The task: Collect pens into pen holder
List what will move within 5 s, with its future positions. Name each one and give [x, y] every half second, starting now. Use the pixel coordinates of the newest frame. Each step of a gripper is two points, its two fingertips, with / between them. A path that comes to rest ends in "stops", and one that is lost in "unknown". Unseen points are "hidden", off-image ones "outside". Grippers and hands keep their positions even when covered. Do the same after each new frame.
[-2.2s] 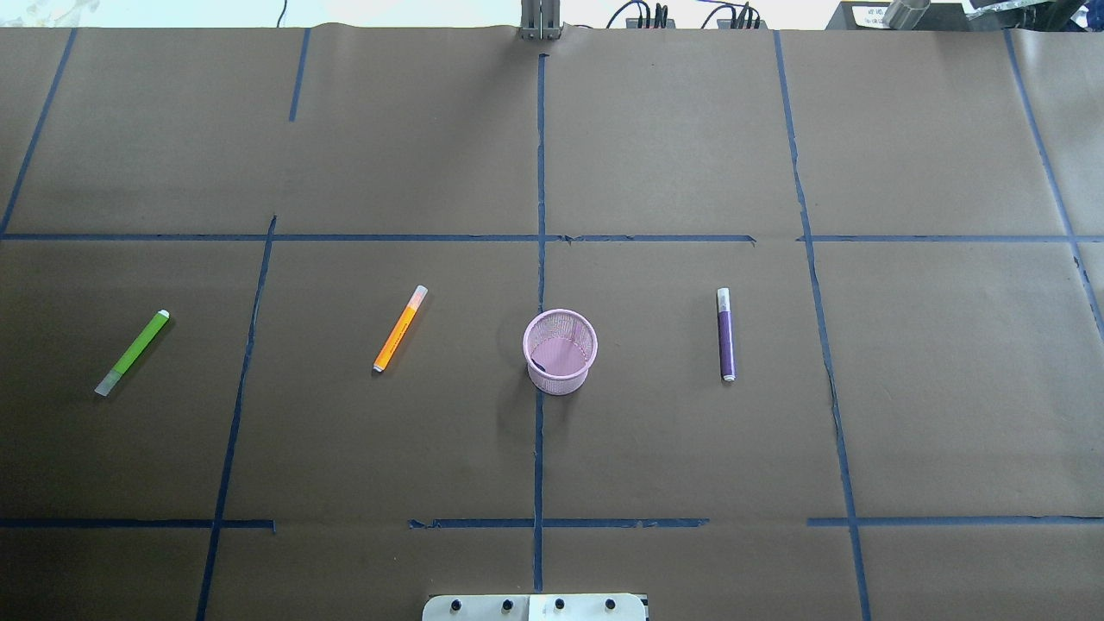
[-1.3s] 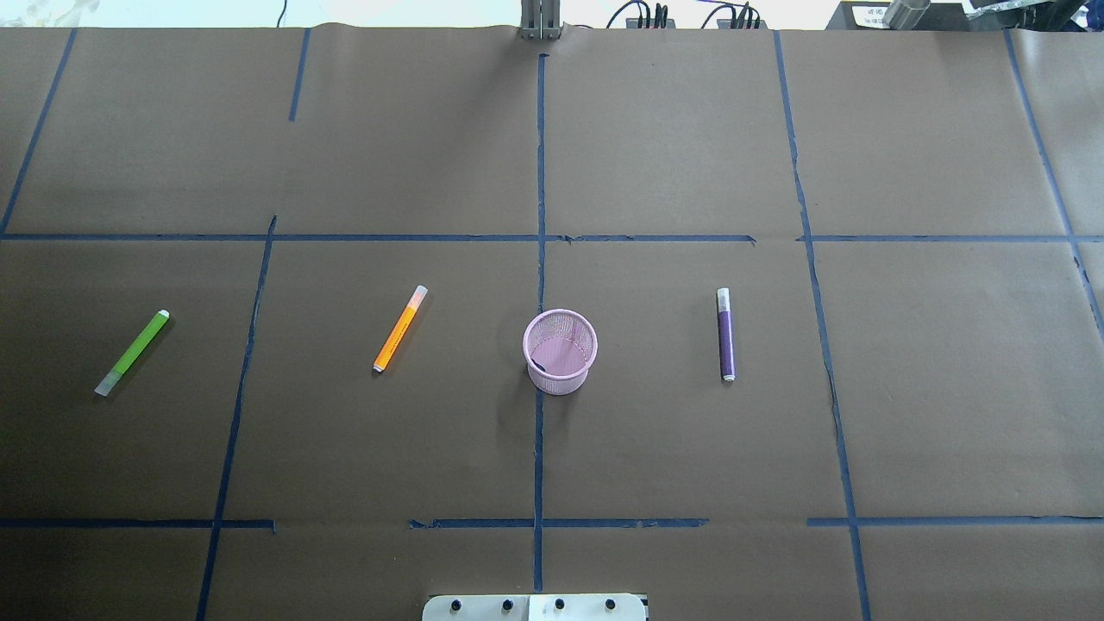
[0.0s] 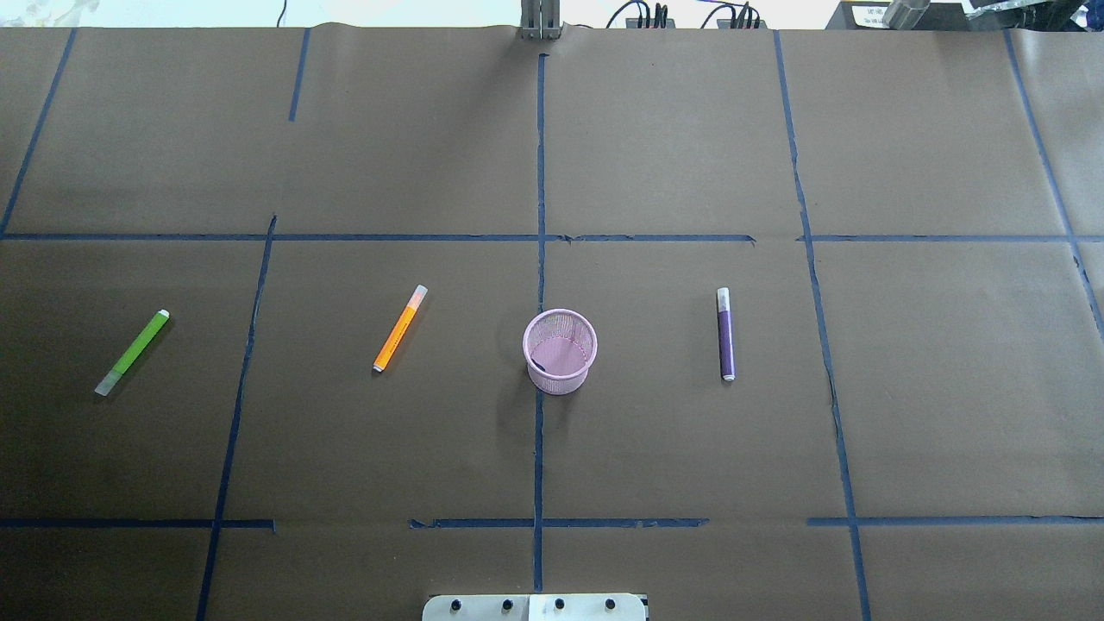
green pen: [133, 354] [133, 354] [133, 354] [133, 354] [133, 354] [133, 354] [133, 354] [133, 354] [132, 354] [131, 355] [179, 313]
robot's left gripper: outside [9, 238]/[63, 262] [77, 269]/[135, 288] [118, 292]/[174, 308] [123, 297]/[177, 313] [115, 306]/[169, 322] [122, 315]/[172, 330] [128, 322]/[176, 337] [136, 328]/[171, 339] [148, 330]/[159, 333] [160, 303]/[170, 307]

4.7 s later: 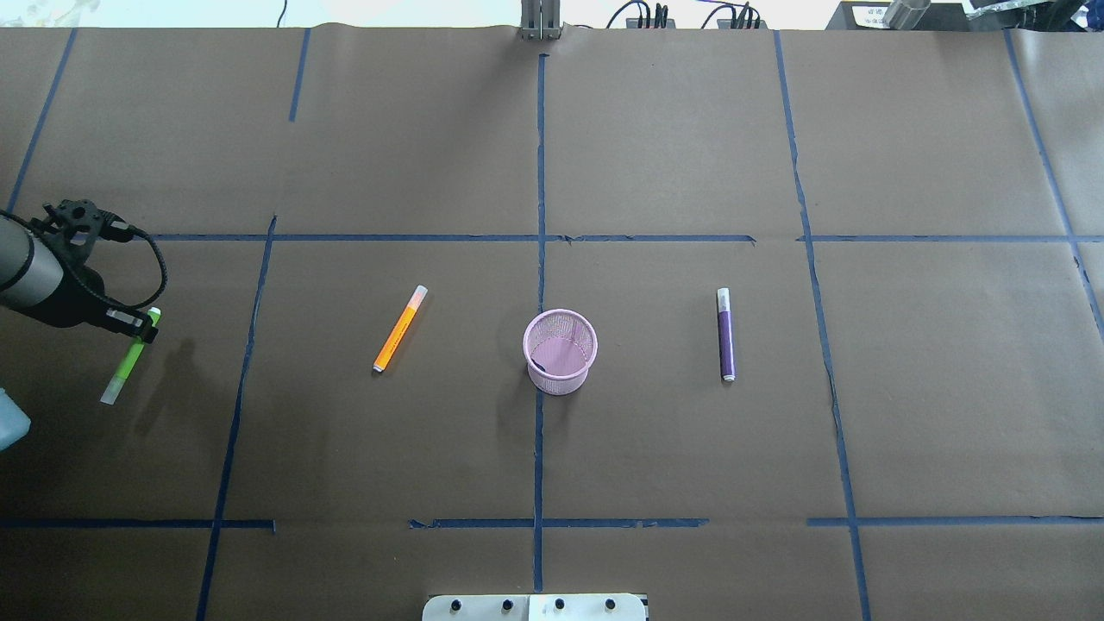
green pen: [131, 355] [217, 280] [321, 260] [434, 269] [511, 269] [564, 267] [558, 257] [560, 268] [562, 294] [559, 317] [560, 330]
robot's left gripper: [142, 329]/[152, 332] [213, 258]/[223, 263] [343, 226]/[353, 231] [473, 246]/[483, 251] [559, 265]/[569, 270] [561, 220]/[572, 225] [553, 217]/[562, 222] [560, 248]/[569, 252] [563, 274]/[572, 278] [553, 292]/[562, 297] [552, 289]/[571, 300]

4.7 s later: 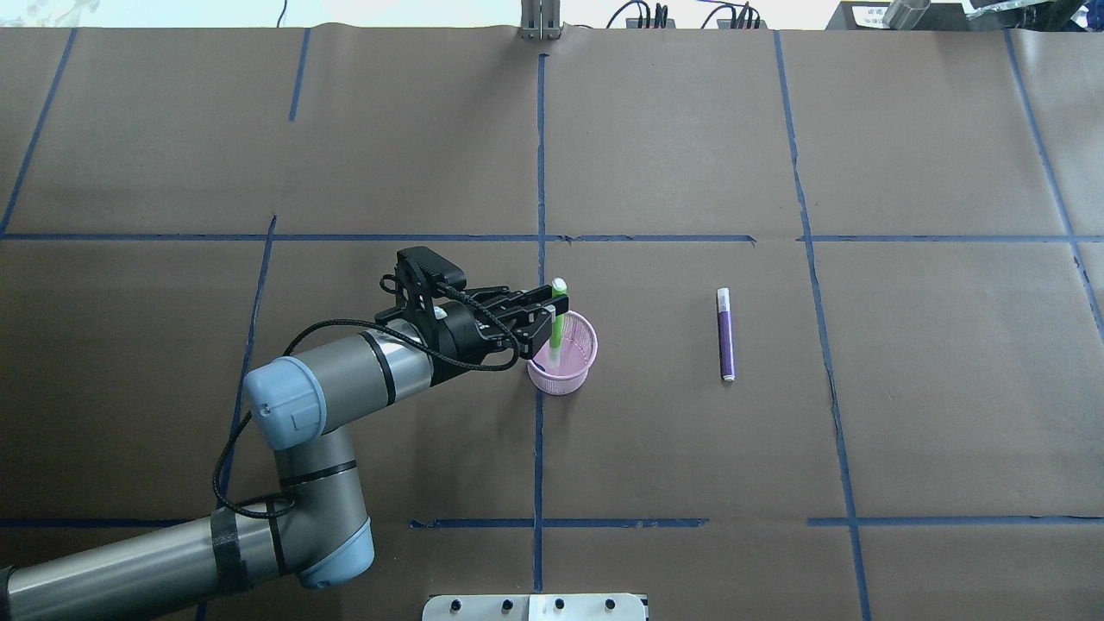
green pen: [557, 326] [562, 333] [567, 340] stops
robot's left gripper: [553, 293]/[565, 300] [543, 284]/[577, 304] [505, 229]/[556, 253] [450, 180]/[507, 199] [418, 185]/[474, 202] [411, 189]/[467, 207] stops

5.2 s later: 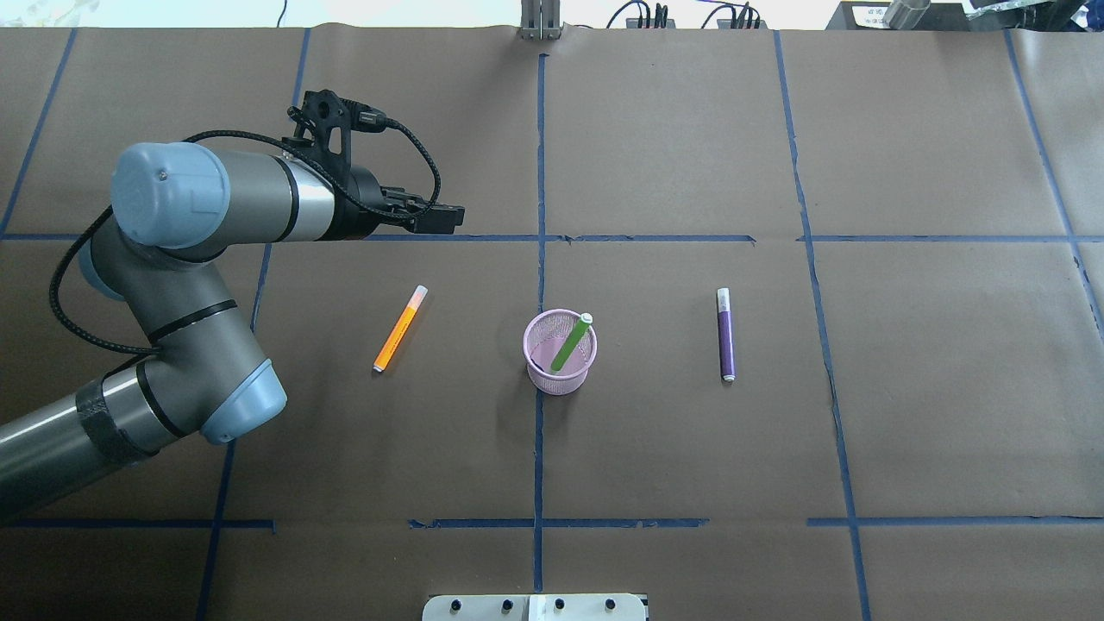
yellow pen: hidden [1057, 181] [953, 186] [792, 193] [632, 200] [585, 231] [564, 269] [556, 312] [550, 336] stops
robot's left gripper: [404, 198]/[459, 216] [390, 218]/[446, 235] [381, 248]/[438, 264] [380, 259]/[436, 277] [382, 262]/[438, 280] [384, 267]/[439, 285] [387, 272]/[442, 290] [388, 272]/[443, 291] [389, 273]/[444, 292] [391, 275]/[445, 293] [400, 280]/[454, 297]
robot's right gripper: outside [1079, 174]/[1089, 171] [966, 114]/[976, 112] [775, 106]/[786, 104] [625, 172]/[637, 170] [572, 211]/[584, 208] [549, 263]/[561, 259] [549, 291]/[561, 286] [538, 313]/[569, 301] [519, 316]/[585, 288] [562, 278]/[631, 255]

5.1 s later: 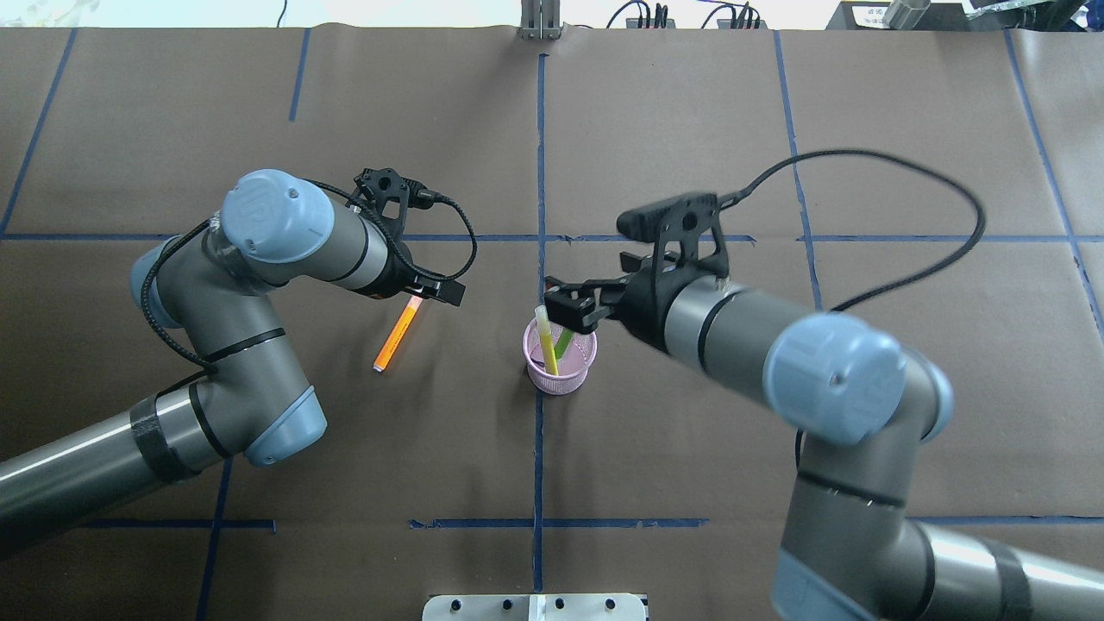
orange pen: [400, 328] [400, 328] [400, 328] [400, 328] [400, 328] [402, 328] [404, 330] [406, 331] [411, 305] [424, 273] [465, 233]
robot's left gripper: [400, 281]/[455, 298] [394, 292]/[448, 307] [393, 297]/[446, 311] [396, 297]/[446, 309] [393, 299]/[441, 312] [399, 303]/[432, 311] [405, 304]/[428, 310] [412, 303]/[422, 306] [417, 265]/[428, 267] [452, 210]/[463, 214] [472, 193]/[482, 197]
robot's right gripper: [574, 273]/[643, 252] [664, 242]/[736, 232] [695, 230]/[768, 225] [697, 229]/[771, 224] [698, 228]/[772, 223] [698, 228]/[771, 223] [697, 227]/[771, 222] [698, 227]/[772, 222] [706, 236]/[780, 232] [719, 247]/[794, 245] [725, 250]/[800, 248]

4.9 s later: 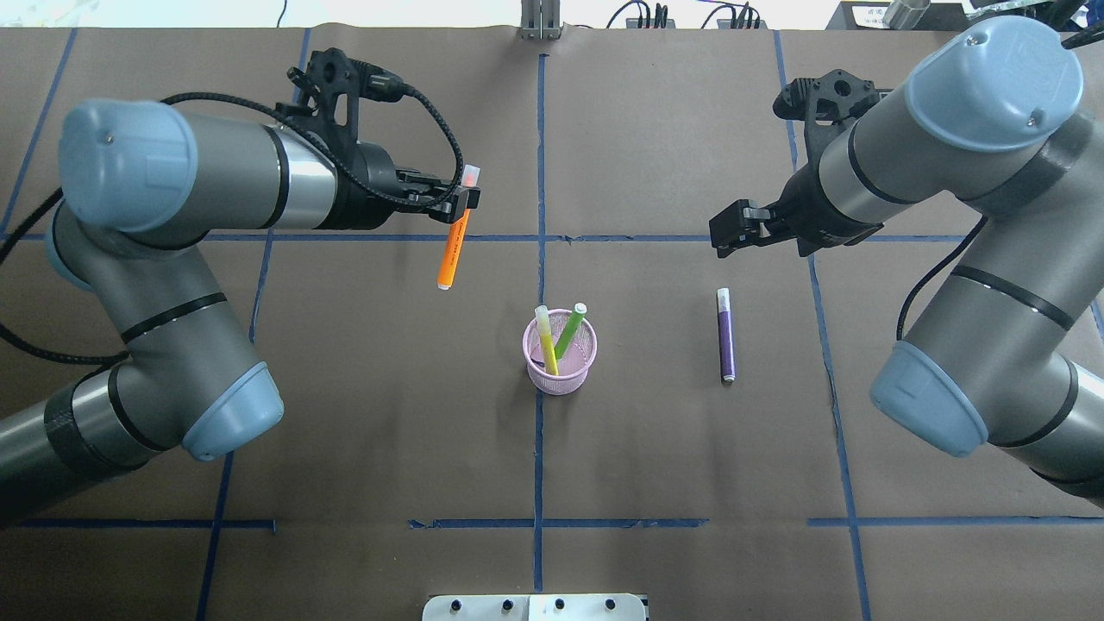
orange pen: [457, 228] [492, 250] [528, 273] [563, 296] [564, 309] [562, 324] [562, 340] stops
robot's left gripper: [468, 191]/[478, 195] [512, 234]/[521, 238] [550, 265]/[559, 270] [564, 265]/[572, 270] [563, 277]/[572, 282] [547, 272]/[583, 292] [531, 235]/[578, 257] [449, 169]/[502, 179] [294, 128]/[350, 125] [217, 145]/[271, 148] [164, 168]/[217, 180]
robot's right gripper: [724, 250]/[799, 248] [728, 255]/[803, 253] [729, 259]/[804, 258] [729, 260]/[804, 259] [730, 260]/[805, 259] [731, 260]/[805, 259] [730, 262]/[803, 262] [718, 265]/[789, 267] [690, 283]/[754, 284] [696, 298]/[758, 298] [701, 302]/[761, 303]

